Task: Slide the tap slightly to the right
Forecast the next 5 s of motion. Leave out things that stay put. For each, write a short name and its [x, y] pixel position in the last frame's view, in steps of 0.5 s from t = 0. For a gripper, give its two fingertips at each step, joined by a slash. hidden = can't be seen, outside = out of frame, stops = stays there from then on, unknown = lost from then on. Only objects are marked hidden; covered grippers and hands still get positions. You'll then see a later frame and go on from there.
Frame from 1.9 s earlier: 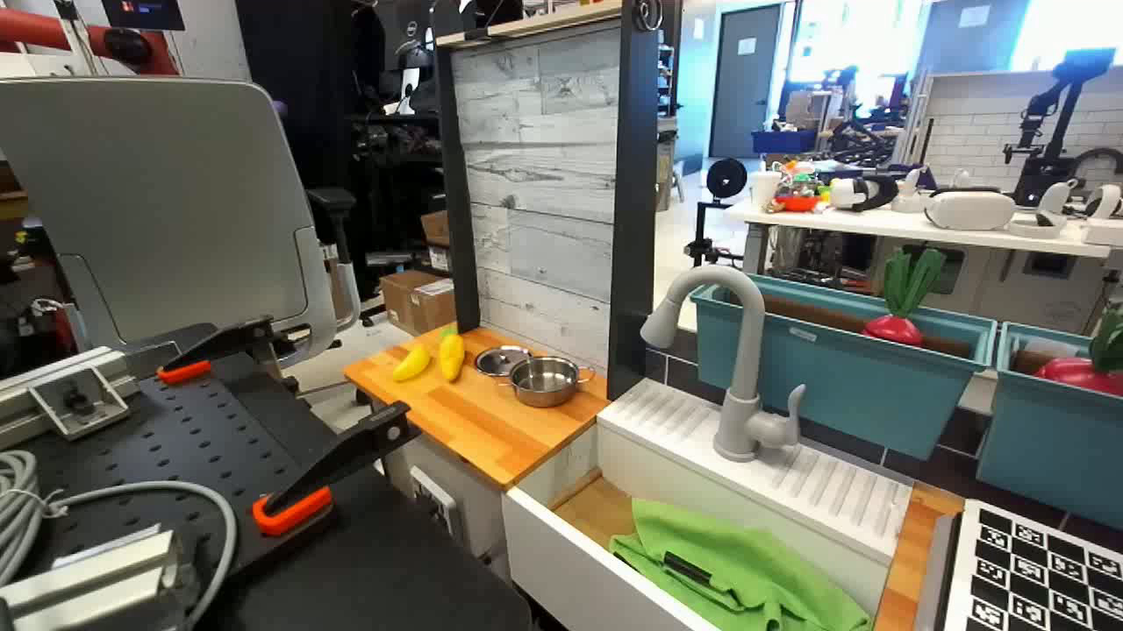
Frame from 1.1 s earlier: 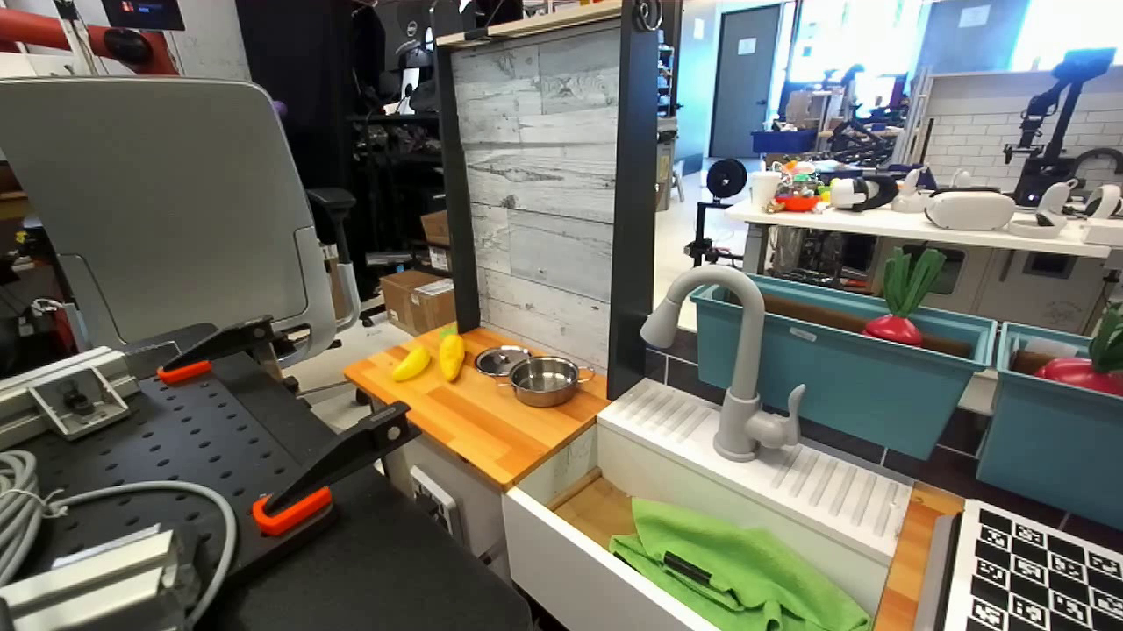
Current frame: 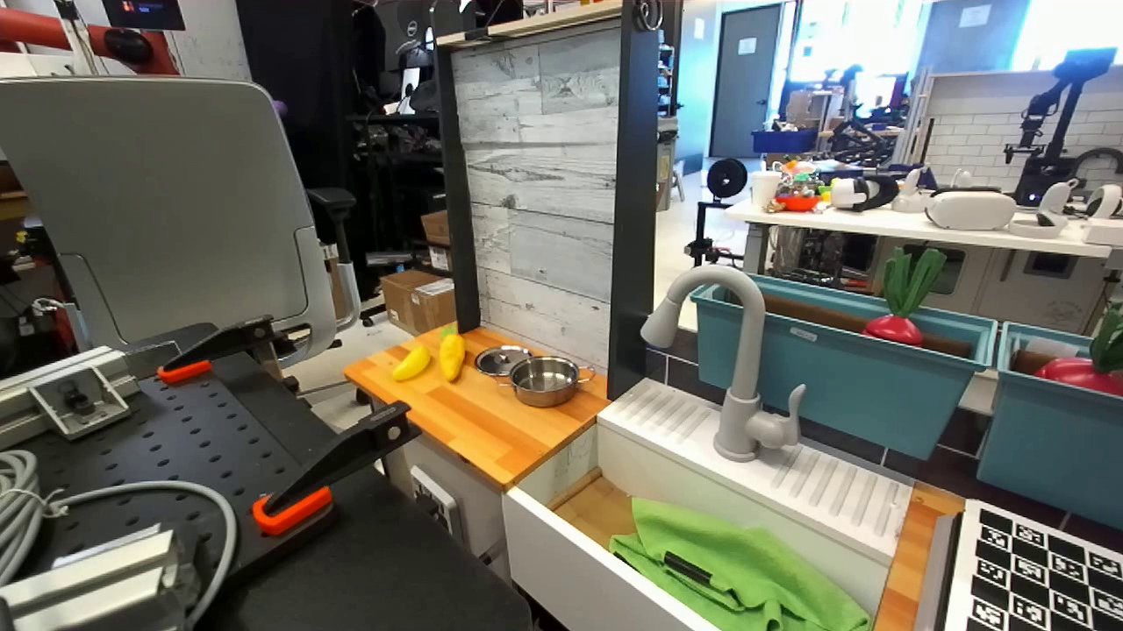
gripper: outside outside outside [461, 47]/[433, 50] [533, 129]/[503, 121] [601, 182]/[571, 164] [645, 226]/[618, 202] [663, 264]/[641, 234] [668, 294]/[652, 262] [681, 303]/[668, 271] [690, 306]/[680, 276]

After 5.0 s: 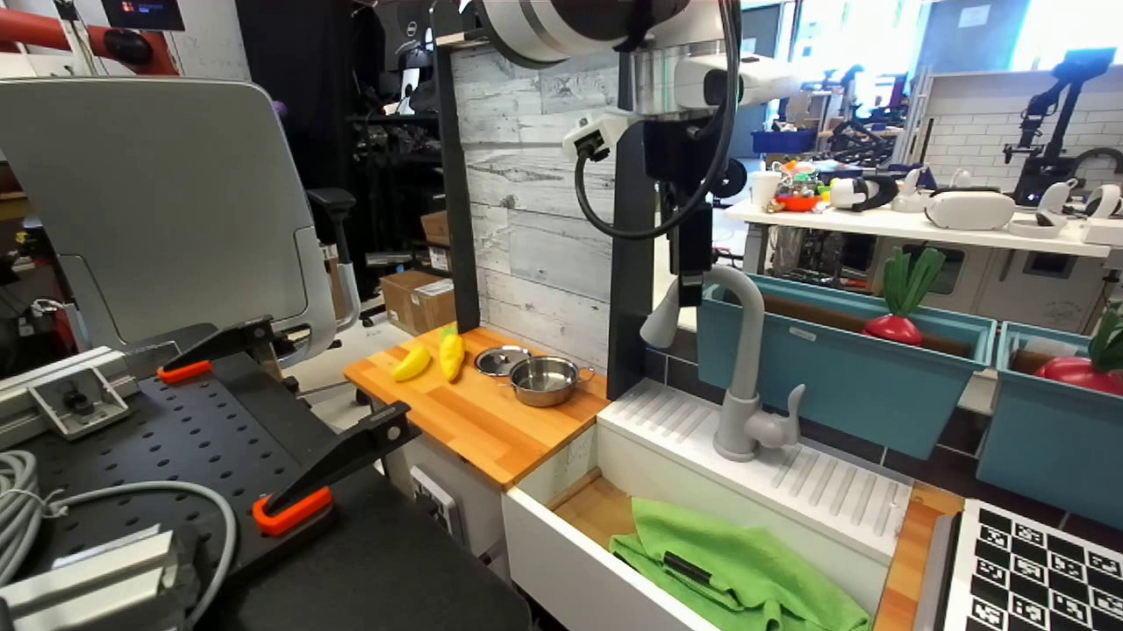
gripper: [690, 306]/[680, 276] [691, 307]/[687, 295] [690, 307]/[688, 298] [691, 311]/[686, 302] [700, 326]/[689, 317] [709, 332]/[694, 323] [714, 336]/[698, 326] [752, 358]/[701, 329] [766, 366]/[700, 330] [758, 355]/[687, 320] [744, 269]/[669, 244]

